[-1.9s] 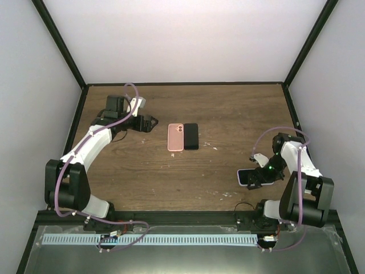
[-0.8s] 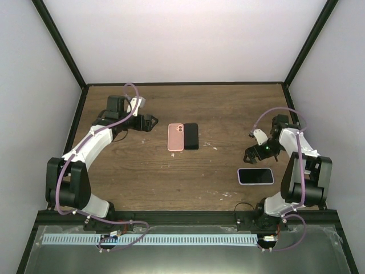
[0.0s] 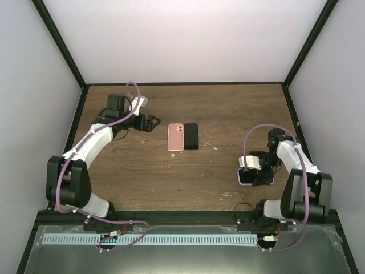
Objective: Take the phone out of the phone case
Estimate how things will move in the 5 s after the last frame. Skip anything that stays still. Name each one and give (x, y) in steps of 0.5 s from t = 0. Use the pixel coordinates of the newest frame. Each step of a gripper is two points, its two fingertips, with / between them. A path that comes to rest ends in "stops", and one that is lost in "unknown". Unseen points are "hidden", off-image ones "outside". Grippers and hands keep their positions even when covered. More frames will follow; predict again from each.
dark teal-edged smartphone: (255, 176) (250, 169) (239, 155) (218, 142) (203, 139) (199, 137) (195, 132) (184, 115) (170, 90) (172, 82) (180, 86)
lavender phone case: (255, 176) (250, 169) (239, 155) (218, 142) (203, 139) (199, 137) (195, 132) (184, 115) (170, 90) (172, 82) (180, 86)
robot's left gripper: (146, 117)/(160, 121) (146, 115)/(160, 120) (148, 115)/(162, 120) (167, 124)/(174, 127) (183, 135)/(188, 137) (185, 136)/(188, 138) (186, 136)/(187, 136) (171, 120)/(172, 120) (163, 98)/(163, 98) (166, 93)/(166, 93) (175, 99)/(175, 99)
robot's right gripper: (253, 184)/(249, 164) (255, 187)/(250, 167) (246, 175)/(242, 160) (216, 150)/(211, 135) (202, 146)/(196, 131) (198, 143)/(192, 128) (197, 140)/(191, 125) (192, 134)/(191, 110) (187, 93)/(196, 75) (191, 81)/(192, 78) (188, 80)/(188, 80)

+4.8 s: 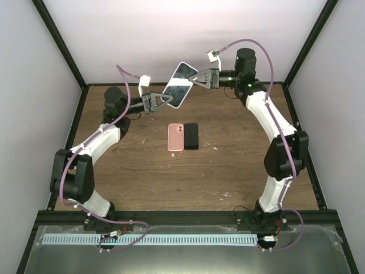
dark teal-edged smartphone: (179, 85) (182, 88) (184, 94) (185, 98) (184, 100) (183, 101) (183, 105) (184, 103) (183, 104) (182, 106) (180, 108)
lavender phone case: (179, 85) (182, 88) (184, 94) (185, 98) (184, 100) (183, 101) (183, 105) (184, 103) (183, 104) (182, 106) (180, 108)
robot's left gripper: (172, 97)/(172, 97) (175, 100)/(175, 100) (160, 103)/(162, 106) (164, 114)/(166, 118) (166, 113)/(168, 117) (164, 112)/(166, 114) (156, 115)/(160, 115) (156, 113)/(159, 118) (165, 118)/(166, 123) (163, 117)/(164, 121) (160, 116)/(162, 119)
robot's right gripper: (189, 80)/(190, 79) (188, 81)/(188, 81) (189, 87)/(189, 87) (190, 90)/(189, 90) (188, 93)/(188, 93) (187, 93)/(187, 92) (187, 97)/(187, 97) (189, 95)/(188, 95) (187, 97)/(187, 96) (186, 96)/(186, 96) (184, 99)/(183, 99)

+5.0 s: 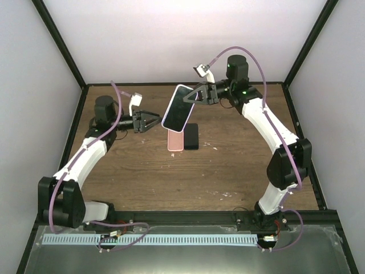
dark teal-edged smartphone: (180, 108) (179, 107) (180, 107) (179, 107) (180, 106) (179, 108) (179, 118) (178, 118) (168, 105) (159, 97) (156, 97)
lavender phone case: (180, 108) (179, 107) (180, 107) (179, 107) (180, 106) (179, 108) (179, 118) (178, 117) (168, 105) (159, 98) (156, 99)
robot's left gripper: (160, 116)/(162, 119) (160, 118)/(161, 123) (160, 119)/(162, 124) (161, 121)/(162, 125) (162, 120)/(163, 124) (167, 116)/(168, 120) (172, 120)/(173, 124) (175, 122)/(175, 124) (167, 116)/(167, 116) (156, 104)/(156, 103) (154, 103)/(154, 102)
robot's right gripper: (184, 99)/(183, 99) (184, 98)/(183, 98) (184, 99)/(183, 98) (183, 98)/(183, 98) (183, 97)/(182, 97) (182, 100)/(182, 99) (181, 112)/(181, 111) (180, 114)/(180, 113) (171, 109)/(172, 100) (164, 101)/(170, 87) (153, 110)/(157, 97)

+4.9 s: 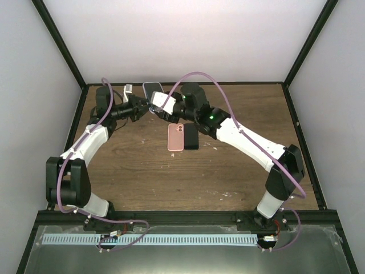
dark teal-edged smartphone: (156, 97) (155, 99) (154, 102) (154, 103) (151, 102) (149, 100) (148, 101) (148, 102) (149, 100) (165, 70) (183, 82)
lavender phone case: (156, 99) (155, 101) (154, 103) (153, 105) (150, 104) (147, 103) (146, 104) (145, 105) (146, 104) (142, 107) (150, 126)
robot's left gripper: (154, 103)/(154, 102) (153, 104)/(154, 103) (153, 106)/(153, 105) (152, 108)/(152, 106) (149, 106)/(149, 105) (147, 103)/(147, 102) (145, 104)/(146, 103) (146, 107)/(146, 106) (146, 108)/(147, 107) (139, 114)/(140, 113) (146, 131)/(147, 131)
robot's right gripper: (154, 110)/(158, 97) (153, 112)/(156, 101) (153, 108)/(156, 99) (151, 115)/(153, 107) (151, 111)/(153, 104) (148, 104)/(149, 101) (147, 102)/(148, 101) (149, 105)/(150, 104) (152, 104)/(153, 103) (176, 75)/(177, 73) (191, 88)/(193, 88)

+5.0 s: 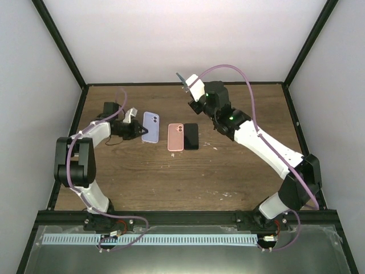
dark teal-edged smartphone: (184, 83) (185, 85) (185, 85) (183, 84) (175, 88) (161, 94) (155, 102) (152, 106) (153, 109) (153, 109) (164, 112)
lavender phone case: (151, 127) (157, 132) (161, 136) stops
robot's left gripper: (146, 132)/(147, 131) (152, 137)/(152, 136) (156, 140)/(158, 140) (149, 140)/(160, 136) (129, 118)/(143, 111) (134, 104)/(139, 95) (140, 104)/(140, 95) (143, 106)/(143, 102) (144, 105)/(144, 104) (146, 104)/(146, 103) (158, 105)/(158, 106)
robot's right gripper: (192, 88)/(193, 87) (193, 90)/(194, 89) (192, 90)/(193, 89) (191, 89)/(192, 88) (181, 94)/(182, 93) (167, 100)/(167, 99) (159, 112)/(159, 111) (157, 116)/(157, 115) (158, 124)/(159, 113) (166, 122)/(170, 97) (176, 112)/(178, 102)

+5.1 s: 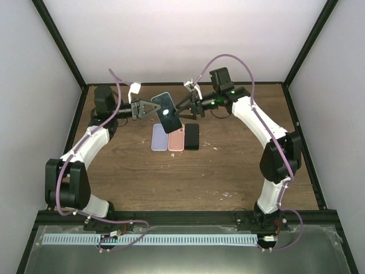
dark teal-edged smartphone: (167, 112) (172, 116) (191, 123) (209, 132) (209, 137) (207, 135) stops
robot's left gripper: (160, 106)/(160, 106) (167, 108)/(167, 109) (152, 103)/(159, 106) (142, 106)/(153, 108) (142, 107)/(153, 108) (141, 108)/(152, 108) (140, 107)/(152, 107) (136, 108)/(148, 108) (115, 106)/(132, 105) (98, 128)/(119, 126) (103, 136)/(124, 135)
robot's right gripper: (176, 115)/(177, 107) (176, 116)/(176, 115) (197, 123)/(198, 123) (212, 132)/(212, 132) (211, 136)/(212, 136) (209, 134)/(210, 135) (206, 134)/(209, 136) (202, 132)/(211, 136) (206, 130)/(221, 129) (221, 128)/(239, 121) (231, 130)/(252, 126)

